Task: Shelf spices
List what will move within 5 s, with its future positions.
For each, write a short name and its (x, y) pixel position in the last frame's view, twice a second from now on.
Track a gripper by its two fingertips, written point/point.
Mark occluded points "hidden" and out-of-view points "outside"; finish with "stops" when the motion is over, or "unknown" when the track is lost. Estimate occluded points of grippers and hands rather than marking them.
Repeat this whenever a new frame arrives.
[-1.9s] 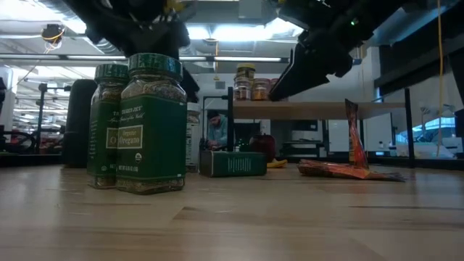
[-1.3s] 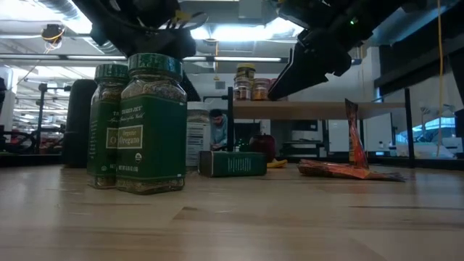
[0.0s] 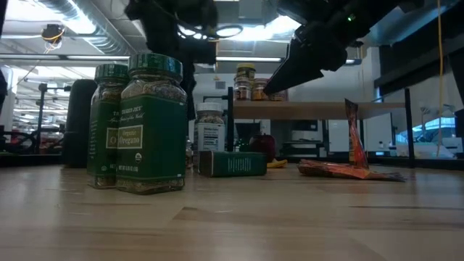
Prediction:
small glass saffron jar: (183, 153) (183, 153) (183, 153) (183, 148) (185, 135) (203, 103) (230, 77) (258, 64) (276, 74) (280, 119) (284, 154)
robot's left gripper: (193, 119)/(190, 120) (181, 137)/(177, 139) (183, 144)/(179, 147) (187, 144)/(185, 144) (186, 127)/(184, 127) (202, 94)/(201, 94) (238, 42)/(240, 39) (272, 34)/(275, 33) (269, 42)/(270, 39) (274, 104)/(271, 103) (286, 140)/(283, 142)
robot's right gripper: (265, 93)/(266, 90) (266, 94)/(267, 91) (266, 95)/(267, 91) (267, 95)/(267, 91) (291, 64)/(289, 60) (343, 57)/(335, 55) (359, 28)/(351, 28) (364, 27)/(354, 28) (366, 33)/(365, 34) stops

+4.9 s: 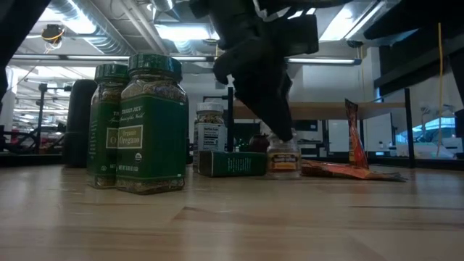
small glass saffron jar: (283, 154) (288, 154) (289, 154) (289, 154) (289, 154) (289, 154) (301, 155) (319, 155) (330, 154) (336, 154) (338, 154)
robot's left gripper: (285, 141)/(281, 143) (297, 135)/(292, 137) (270, 65)/(264, 57) (184, 18)/(184, 13) (157, 20)/(159, 14) (157, 19)/(160, 12) (157, 20)/(160, 14) (157, 20)/(160, 13) (156, 23)/(159, 17) stops
robot's right gripper: (367, 36)/(366, 36) (366, 36)/(365, 36) (364, 43)/(359, 46) (298, 62)/(290, 76) (285, 108)/(277, 113) (291, 140)/(282, 138) (286, 143)/(279, 142) (306, 161)/(294, 157) (322, 140)/(310, 138) (346, 152)/(330, 148) (344, 151)/(330, 148)

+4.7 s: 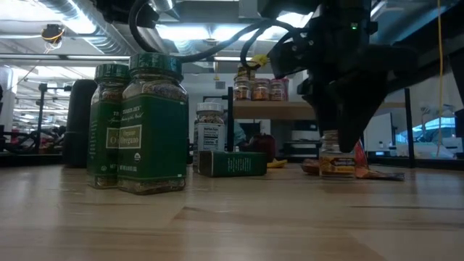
small glass saffron jar: (337, 154) (338, 154) (320, 81) (294, 70) (298, 84) (294, 91) stops
robot's right gripper: (347, 152)/(330, 148) (345, 150)/(331, 147) (324, 77)/(316, 79) (295, 67)/(295, 67) (297, 81)/(300, 82) (289, 79)/(292, 81) (288, 56)/(292, 58) (278, 80)/(285, 80) (281, 78)/(288, 77) (297, 35)/(298, 41) (319, 39)/(311, 47)

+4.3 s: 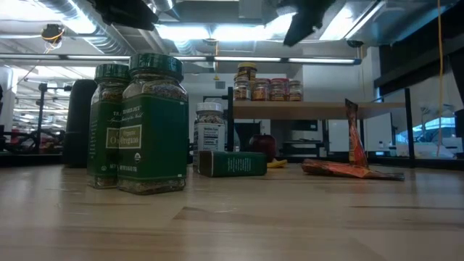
green oregano jar: (114, 126) (114, 126) (114, 126) (114, 126) (114, 126) (114, 126) (112, 127) (107, 128) (104, 128) (93, 127) (72, 125)
robot's right gripper: (284, 46)/(289, 48) (320, 32)/(314, 40) (290, 38)/(286, 48) (259, 82)/(254, 86) (235, 86)/(221, 96) (155, 35)/(154, 62) (147, 77)/(150, 95) (144, 79)/(148, 89) (144, 78)/(149, 91) (116, 74)/(130, 90) (127, 92)/(136, 99)

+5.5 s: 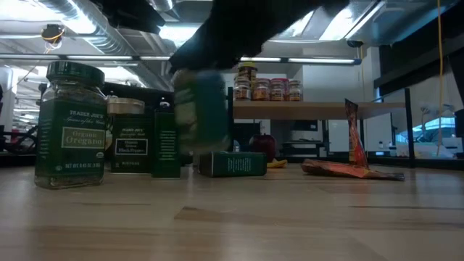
green oregano jar: (200, 102) (276, 25) (302, 50) (329, 76) (335, 86) (333, 86) (334, 86) (334, 86) (335, 86) (341, 88) (347, 95)
robot's right gripper: (173, 67)/(174, 76) (255, 8)/(254, 15) (306, 38)/(311, 39) (322, 69)/(331, 69) (320, 79)/(329, 79) (318, 83)/(327, 83) (320, 60)/(328, 62) (303, 62)/(308, 62) (309, 93)/(313, 84) (321, 94)/(326, 84) (319, 96)/(324, 88)

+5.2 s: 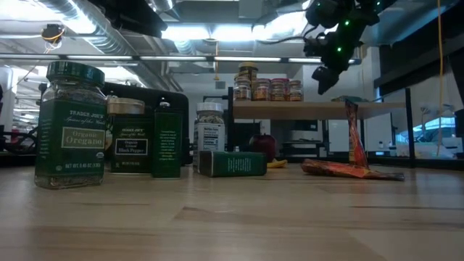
green oregano jar: (349, 98) (347, 98) (345, 98) (340, 98) (336, 96) stops
robot's right gripper: (320, 94)/(326, 86) (336, 92)/(343, 83) (332, 98)/(339, 90) (326, 98)/(331, 90) (328, 96)/(331, 87) (329, 75)/(335, 69) (329, 69)/(347, 70) (327, 91)/(350, 94) (323, 89)/(343, 90) (322, 81)/(345, 88) (332, 89)/(353, 90)

